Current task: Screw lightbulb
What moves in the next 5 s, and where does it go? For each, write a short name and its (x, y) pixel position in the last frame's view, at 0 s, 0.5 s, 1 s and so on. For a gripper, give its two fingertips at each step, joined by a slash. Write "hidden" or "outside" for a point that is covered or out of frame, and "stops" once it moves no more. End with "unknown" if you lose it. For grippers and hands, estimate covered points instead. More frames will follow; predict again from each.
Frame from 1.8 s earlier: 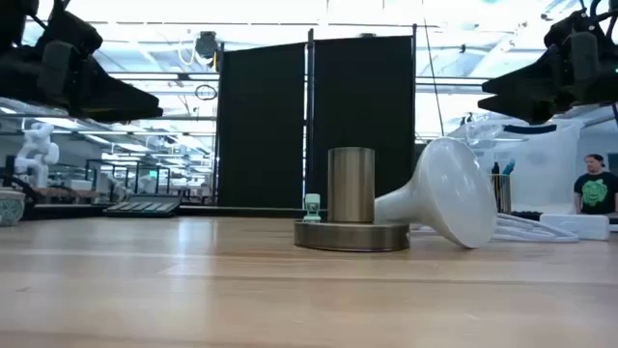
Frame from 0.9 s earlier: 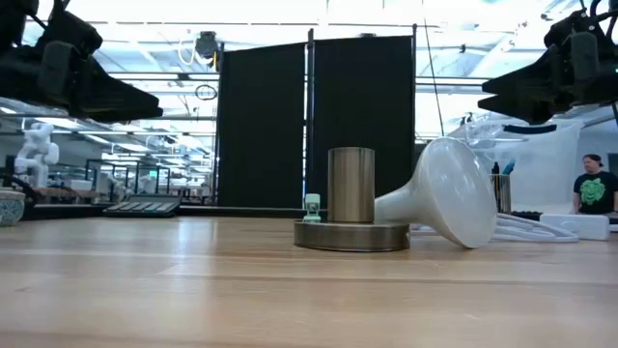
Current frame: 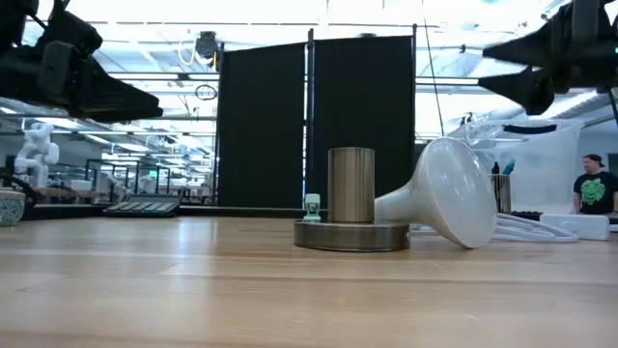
robot's left gripper: (163, 113)/(158, 105) (163, 113)/(158, 105) (163, 113)/(158, 105) (163, 113)/(162, 87) (166, 91)/(164, 48) (167, 66)/(155, 16) (168, 62)/(152, 9) (175, 56)/(154, 0) (201, 56)/(189, 14) (219, 47)/(217, 41) (247, 52)/(246, 48)
robot's right gripper: (481, 55)/(476, 82) outside/(492, 11) outside/(463, 19) outside outside outside outside (390, 0)/(390, 33) outside/(435, 10) (443, 11)/(453, 37) (452, 74)/(453, 98)

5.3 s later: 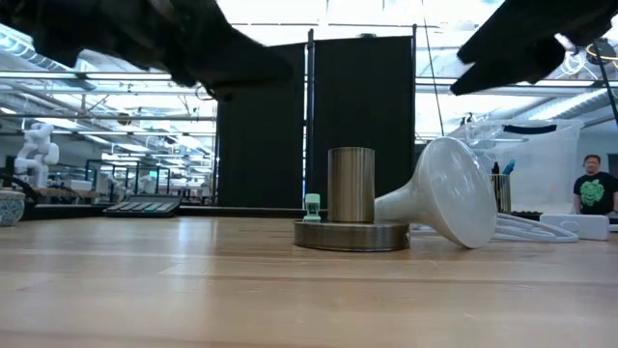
robot's left gripper: (297, 79)/(295, 74) (306, 147)/(305, 142) (331, 176)/(338, 169) (364, 207)/(380, 204) (361, 212)/(375, 212) (359, 214)/(373, 215) (356, 214)/(371, 215) stops
robot's right gripper: (462, 57)/(453, 88) (480, 40)/(462, 72) (466, 43)/(455, 72) (465, 53)/(456, 80) (468, 124)/(459, 128) (461, 129)/(460, 134) (454, 145)/(459, 146) (412, 108)/(426, 106) outside outside (532, 25)/(520, 47)

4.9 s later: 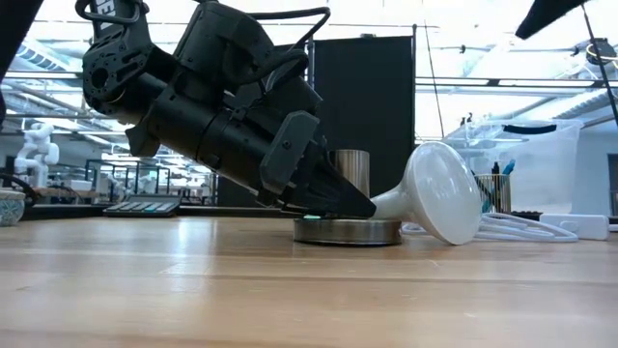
robot's right gripper: (539, 8)/(519, 36) (504, 109)/(525, 116) (487, 183)/(520, 166) (493, 194)/(526, 170) (501, 214)/(535, 185) (500, 211)/(528, 178) (503, 224)/(518, 177) (510, 245)/(530, 198) (503, 230)/(538, 198) (461, 33)/(491, 69) (463, 36)/(492, 70)

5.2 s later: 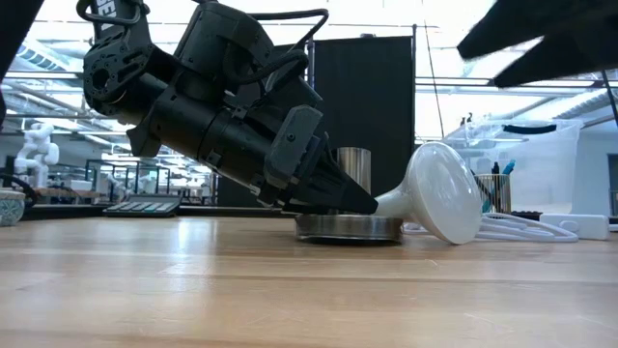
robot's left gripper: (355, 215)/(373, 211) (355, 215)/(373, 211) (355, 215)/(373, 211) (355, 215)/(373, 211) (355, 215)/(373, 211) (355, 215)/(373, 211) (355, 215)/(373, 211) (355, 215)/(373, 210) (356, 214)/(375, 209) (361, 204)/(382, 190) (364, 203)/(383, 190)
robot's right gripper: (464, 50)/(494, 79) (471, 120)/(502, 128) (441, 147)/(480, 140) (434, 164)/(472, 149) (422, 173)/(461, 156) (437, 177)/(471, 156) (446, 118)/(471, 110) (480, 72)/(504, 90) (515, 99)/(528, 121) (535, 92)/(538, 113) (536, 95)/(538, 114)

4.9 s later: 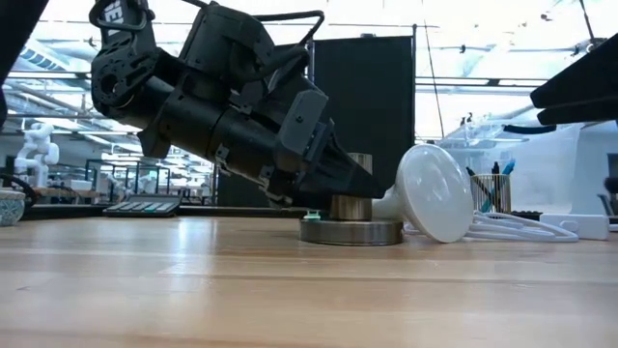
white flood lightbulb: (418, 196) (422, 196) (425, 196) (427, 196) (427, 196) (427, 196) (427, 196) (421, 196) (393, 197) (365, 197) (348, 197)
brushed metal lamp base: (351, 205) (358, 205) (361, 205) (363, 206) (363, 206) (363, 206) (363, 206) (359, 206) (340, 205) (321, 204) (309, 204)
white power strip with coiled cord: (521, 227) (521, 227) (521, 227) (521, 227) (521, 227) (521, 227) (521, 227) (518, 227) (499, 226) (480, 225) (468, 224)
robot's left gripper: (364, 203)/(383, 191) (370, 206)/(386, 187) (366, 128)/(373, 103) (344, 151)/(344, 150) (362, 155)/(357, 153) (368, 174)/(363, 174) (370, 174)/(364, 173) (371, 173)/(364, 172) (364, 179)/(357, 178) (351, 188)/(344, 187) (344, 209)/(338, 209)
robot's right gripper: (536, 94)/(538, 114) (538, 97)/(540, 116) (541, 104)/(542, 120) (541, 105)/(541, 120) (534, 113)/(536, 122) (492, 159)/(499, 147) (499, 165)/(499, 164) (470, 183)/(470, 183) (431, 184)/(431, 184) (401, 183)/(401, 183) (390, 181)/(390, 181)

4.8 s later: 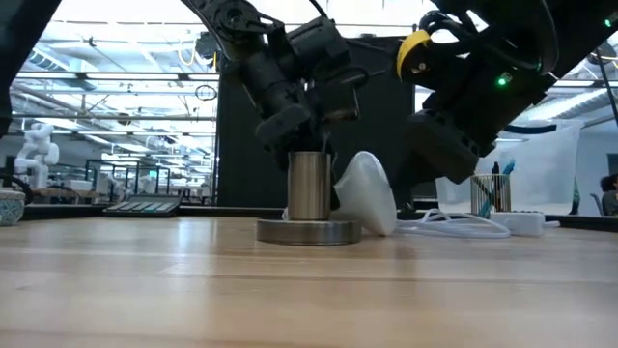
white flood lightbulb: (348, 197) (349, 197) (351, 194) (360, 186) (373, 176) (386, 169) (391, 179) (391, 189) (393, 193) (396, 196) (397, 198)
brushed metal lamp base: (309, 204) (309, 204) (309, 204) (311, 204) (319, 204) stops
white power strip with coiled cord: (468, 224) (468, 224) (468, 224) (471, 224) (477, 224) (483, 224) stops
robot's left gripper: (339, 207)/(333, 207) (344, 209)/(339, 210) (344, 209)/(339, 210) (348, 204)/(343, 206) (359, 188)/(356, 191) (367, 182)/(364, 183) (368, 180)/(366, 181) (371, 179)/(364, 181) (371, 195)/(359, 202) (369, 211)/(355, 218) (361, 227)/(352, 232)
robot's right gripper: (392, 181)/(392, 181) (391, 181)/(391, 181) (392, 181)/(392, 181) (381, 151)/(381, 151) (379, 131)/(379, 131) (381, 120)/(381, 120) (396, 135)/(396, 135) (406, 142)/(406, 142) stops

